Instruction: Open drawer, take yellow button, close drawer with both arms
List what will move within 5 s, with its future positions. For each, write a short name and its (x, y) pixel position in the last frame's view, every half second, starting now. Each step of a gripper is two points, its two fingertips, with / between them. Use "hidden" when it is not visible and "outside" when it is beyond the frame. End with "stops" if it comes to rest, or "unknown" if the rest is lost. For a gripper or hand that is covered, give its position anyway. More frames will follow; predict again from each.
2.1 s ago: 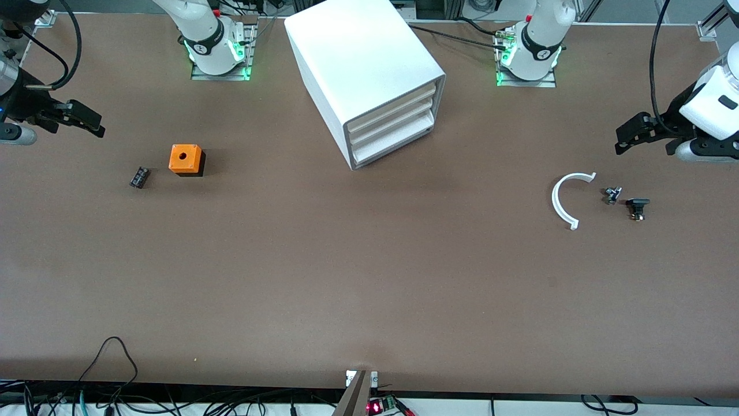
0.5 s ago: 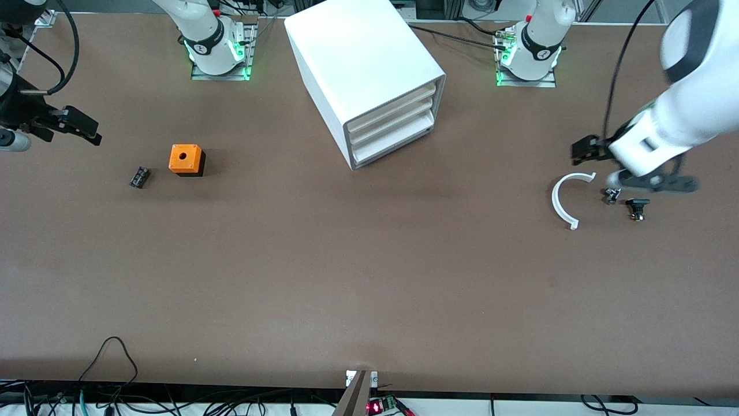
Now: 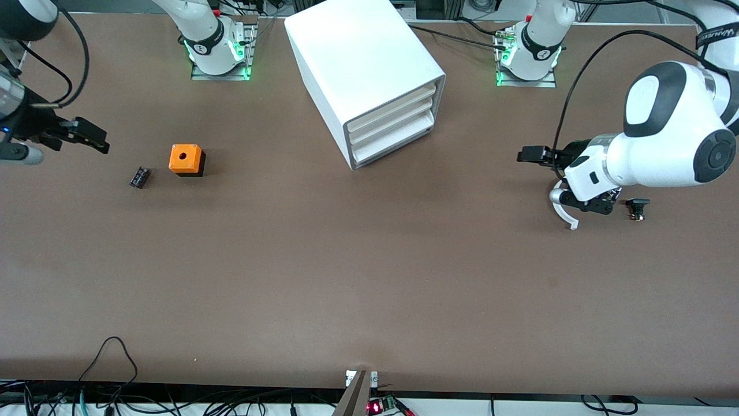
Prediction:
white top drawer: (378, 75) (378, 75) (378, 75) (378, 75) (378, 75) (386, 90) (402, 119) (413, 136) stops
yellow push button with black body: hidden hidden hidden hidden hidden hidden (398, 128) (408, 145) stops
robot's left gripper: (521, 157)/(552, 166) (474, 142)/(495, 152) (435, 116)/(450, 129) (408, 102)/(423, 115) (405, 93)/(417, 103) (408, 100)/(412, 103) (437, 143)/(440, 145) (444, 162)/(454, 168) (479, 185)/(499, 196) (534, 198)/(557, 209) (585, 186)/(619, 199)
robot's right gripper: (60, 146)/(104, 149) (80, 163)/(123, 164) (63, 164)/(108, 166) (83, 170)/(126, 171) (115, 174)/(157, 171) (148, 179)/(188, 173) (161, 184)/(202, 173) (200, 193)/(240, 178) (288, 194)/(320, 165) (356, 201)/(371, 163) (385, 181)/(383, 144)

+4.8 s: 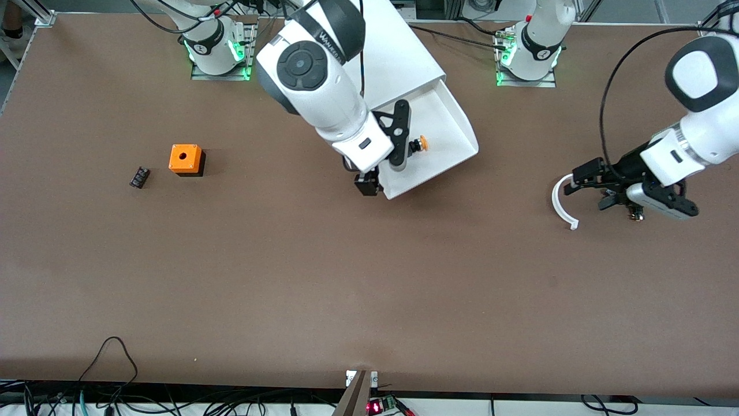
yellow push button with black body: (409, 147) hidden (409, 147) (409, 147) (409, 147) (409, 147) (410, 146) (407, 153) (343, 201) (265, 229) (196, 234)
robot's left gripper: (566, 192)/(597, 206) (604, 178)/(644, 186) (615, 164)/(659, 162) (617, 160)/(662, 156) (619, 160)/(664, 156) (620, 160)/(665, 156) (620, 160)/(665, 156) (621, 160)/(666, 156) (598, 175)/(641, 171) (502, 209)/(537, 199) (460, 212)/(490, 198)
robot's right gripper: (378, 189)/(383, 151) (393, 177)/(387, 142) (402, 167)/(393, 134) (401, 161)/(391, 129) (401, 164)/(392, 135) (406, 158)/(400, 140) (406, 157)/(401, 144) (407, 155)/(405, 141) (327, 211)/(338, 197) (253, 229)/(268, 222) (191, 226)/(206, 223)

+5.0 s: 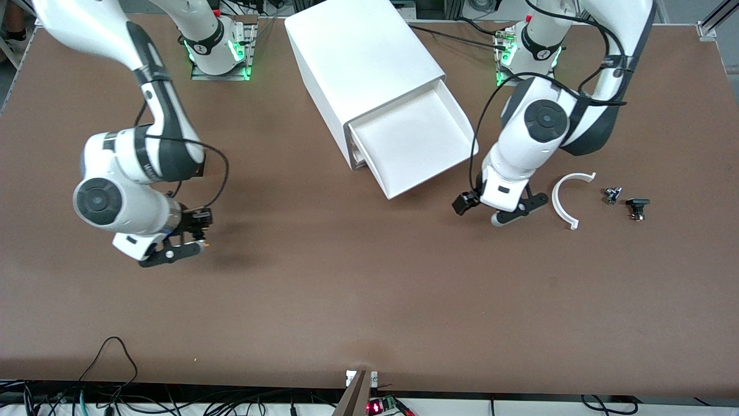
white top drawer: (413, 138) (408, 129) (379, 78) stops
yellow push button with black body: (194, 235) (172, 232) (177, 218) stops
robot's left gripper: (459, 211)/(488, 198) (419, 180)/(447, 168) (390, 139)/(421, 132) (387, 131)/(418, 126) (441, 188)/(470, 177) (509, 201)/(545, 194) (583, 178)/(626, 175) (625, 170)/(671, 171) (621, 171)/(668, 172) (631, 170)/(677, 171) (636, 170)/(683, 169)
robot's right gripper: (189, 226)/(204, 223) (162, 227)/(176, 222) (166, 213)/(178, 208) (152, 216)/(181, 205) (151, 210)/(184, 201) (143, 194)/(185, 190) (78, 191)/(125, 194) (62, 163)/(108, 169) (66, 137)/(109, 142) (67, 140)/(109, 143) (60, 141)/(104, 144)

